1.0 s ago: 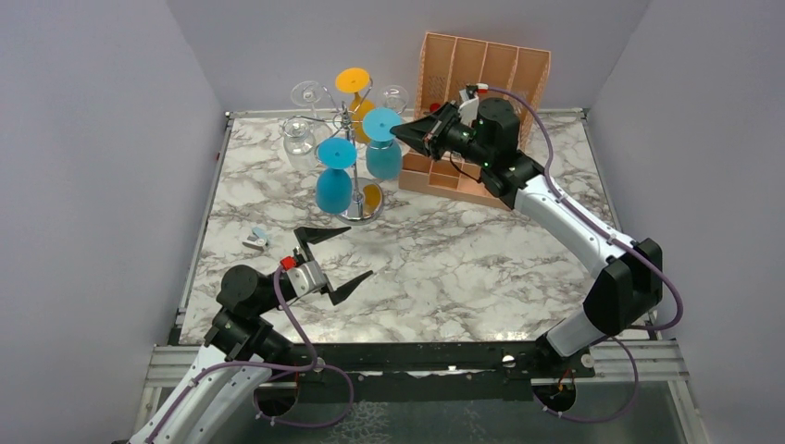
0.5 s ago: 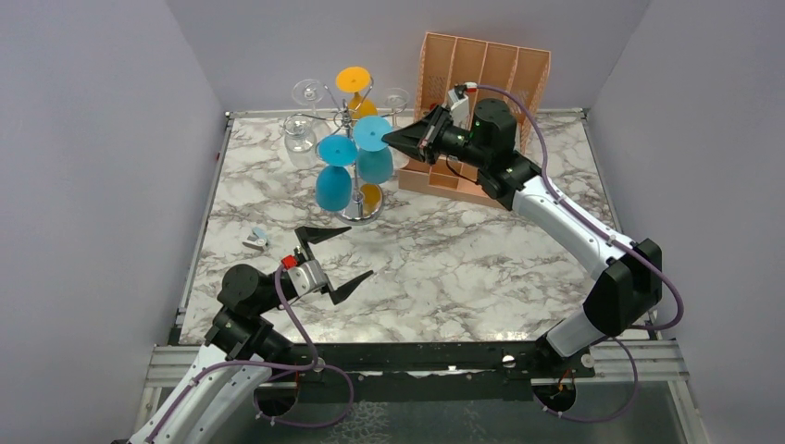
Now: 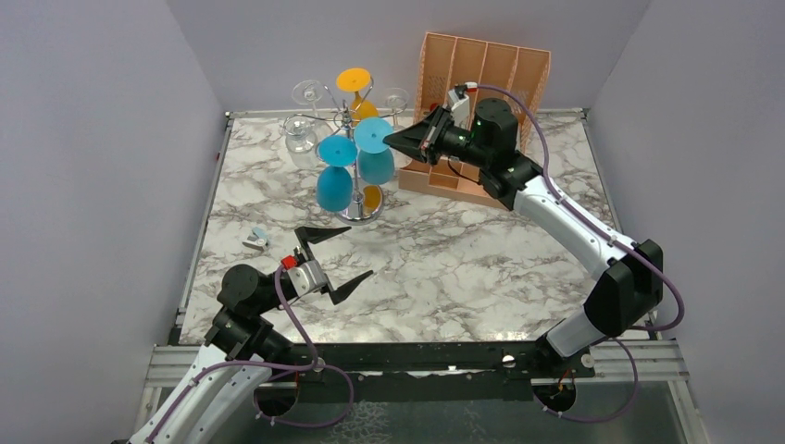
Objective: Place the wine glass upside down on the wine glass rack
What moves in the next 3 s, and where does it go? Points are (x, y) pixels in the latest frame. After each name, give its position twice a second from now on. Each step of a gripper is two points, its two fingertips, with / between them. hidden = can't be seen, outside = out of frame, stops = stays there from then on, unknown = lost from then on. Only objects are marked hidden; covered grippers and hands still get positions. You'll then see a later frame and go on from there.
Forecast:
blue wine glass: (375, 153) (381, 158) (386, 161) (386, 166) (386, 169) (382, 166) (381, 163)
robot's left gripper: (352, 227)/(373, 269) (352, 227)/(373, 268) (352, 227)/(373, 268) (351, 227)/(372, 267) (345, 221)/(370, 259) (314, 200)/(348, 223) (308, 195)/(344, 211)
robot's right gripper: (384, 141)/(384, 142) (392, 147)/(392, 147) (400, 143)/(400, 144) (401, 145)/(402, 148) (411, 147)/(417, 158) (447, 179)/(472, 182) (483, 211)/(512, 206)

